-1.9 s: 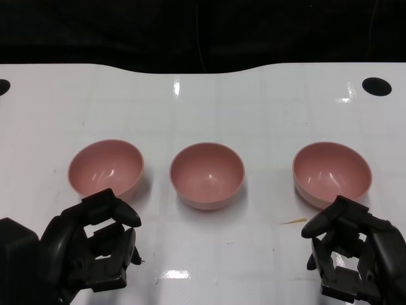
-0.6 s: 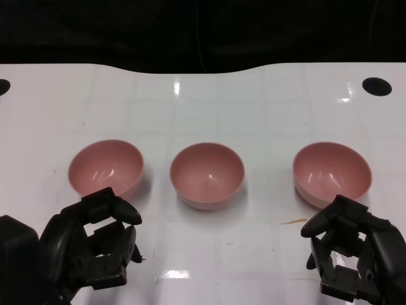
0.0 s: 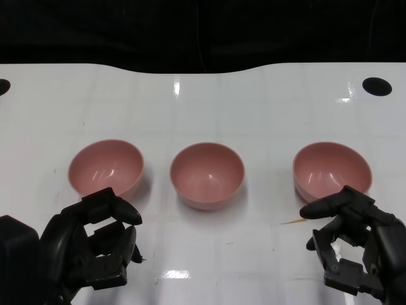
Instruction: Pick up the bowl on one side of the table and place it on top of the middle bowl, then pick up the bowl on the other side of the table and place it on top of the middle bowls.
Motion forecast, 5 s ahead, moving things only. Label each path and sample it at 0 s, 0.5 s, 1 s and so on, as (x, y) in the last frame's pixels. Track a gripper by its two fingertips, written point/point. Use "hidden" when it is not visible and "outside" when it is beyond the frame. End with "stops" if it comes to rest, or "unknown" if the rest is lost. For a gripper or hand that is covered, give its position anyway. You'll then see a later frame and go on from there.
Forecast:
pink bowl: (332, 175) (332, 175) (332, 175) (332, 175) (332, 175) (332, 175) (336, 178) (338, 172) (321, 158) (300, 142) (279, 126)
left gripper: (141, 222)/(133, 227) (141, 222)/(133, 227) (142, 222)/(134, 226) (142, 223)/(134, 227) (142, 223)/(134, 227) (143, 222)/(135, 227) (145, 219)/(136, 227) (147, 220)/(137, 228) stops
right gripper: (300, 213)/(314, 231) (299, 189)/(306, 227) (299, 177)/(309, 227) (301, 165)/(314, 224) (306, 167)/(319, 222) (310, 171)/(322, 220) (309, 185)/(319, 218) (306, 183)/(315, 211) (289, 168)/(300, 197) (270, 152)/(281, 182) (250, 135)/(263, 168)

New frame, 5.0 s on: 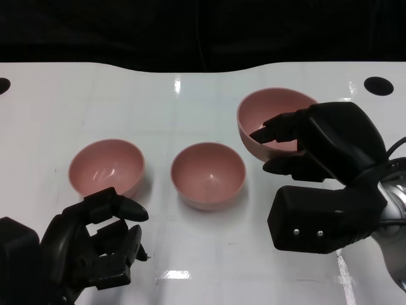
pink bowl: (279, 126) (248, 123) (228, 137) (213, 146) (213, 151) (207, 157) (205, 162) (207, 166) (206, 170) stops
left gripper: (148, 218)/(140, 226) (150, 219)/(141, 227) (151, 219)/(143, 227) (154, 220)/(147, 228) (155, 221)/(146, 229) (155, 220)/(146, 228) (155, 220)/(146, 229) (154, 220)/(147, 229) (154, 219)/(147, 226) stops
right gripper: (250, 135)/(263, 168) (219, 137)/(237, 166) (202, 152)/(220, 179) (187, 162)/(206, 187) (187, 166)/(205, 190) (181, 173)/(200, 198) (179, 179)/(197, 203) (182, 181)/(199, 204) (183, 182)/(199, 205) (178, 180)/(195, 205) (173, 172)/(193, 209)

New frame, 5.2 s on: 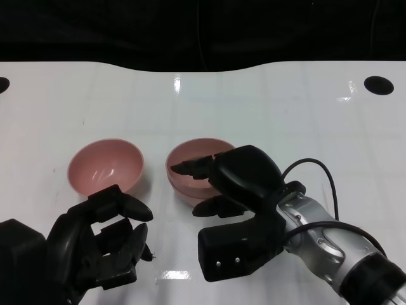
left gripper: (153, 218)/(146, 224) (151, 218)/(143, 223) (151, 217)/(143, 222) (151, 217)/(143, 222) (150, 216)/(140, 220) (148, 215)/(137, 219) (145, 202)/(135, 218) (143, 183)/(134, 216) (140, 163)/(133, 214) (135, 154)/(122, 209) (128, 156)/(110, 208)
right gripper: (171, 168)/(192, 212) (175, 157)/(197, 210) (187, 162)/(208, 216) (208, 183)/(227, 223) (236, 213)/(256, 233) (264, 239)/(286, 245) (277, 246)/(299, 248) (282, 246)/(301, 247) (287, 246)/(303, 246) stops

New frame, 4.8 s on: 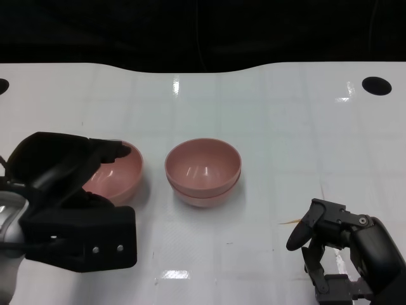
pink bowl: (107, 173) (107, 173) (107, 173) (96, 180) (95, 178) (116, 172) (120, 171) stops
left gripper: (131, 150)/(114, 205) (123, 164)/(105, 212) (123, 173)/(101, 216) (121, 190)/(102, 216) (120, 189)/(106, 211) (122, 178)/(109, 200) (127, 169)/(112, 192) (131, 161)/(116, 186) (132, 159)/(115, 187) (132, 168)/(108, 204) (131, 171)/(107, 220)

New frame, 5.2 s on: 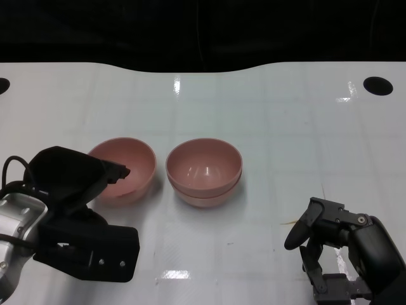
pink bowl: (119, 171) (117, 173) (112, 176) (112, 173) (115, 171) (117, 169) (117, 172) stops
left gripper: (130, 171)/(108, 224) (129, 180)/(105, 229) (129, 185)/(105, 213) (120, 193)/(103, 210) (120, 183)/(103, 199) (118, 174)/(102, 189) (116, 167)/(99, 186) (125, 162)/(100, 199) (131, 158)/(100, 212) (130, 164)/(95, 226) (129, 169)/(95, 226)

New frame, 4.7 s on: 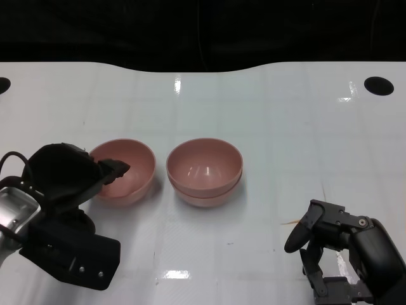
pink bowl: (119, 172) (119, 172) (113, 174) (111, 171) (105, 168) (129, 167) (145, 151) (155, 144) (164, 141) (171, 139) (179, 135)
left gripper: (130, 166)/(95, 228) (128, 171)/(95, 225) (125, 188)/(96, 220) (125, 189)/(101, 211) (123, 180)/(101, 207) (121, 161)/(106, 187) (132, 149)/(118, 171) (136, 149)/(122, 161) (137, 148)/(125, 153) (138, 147)/(129, 147) (148, 147)/(139, 145)

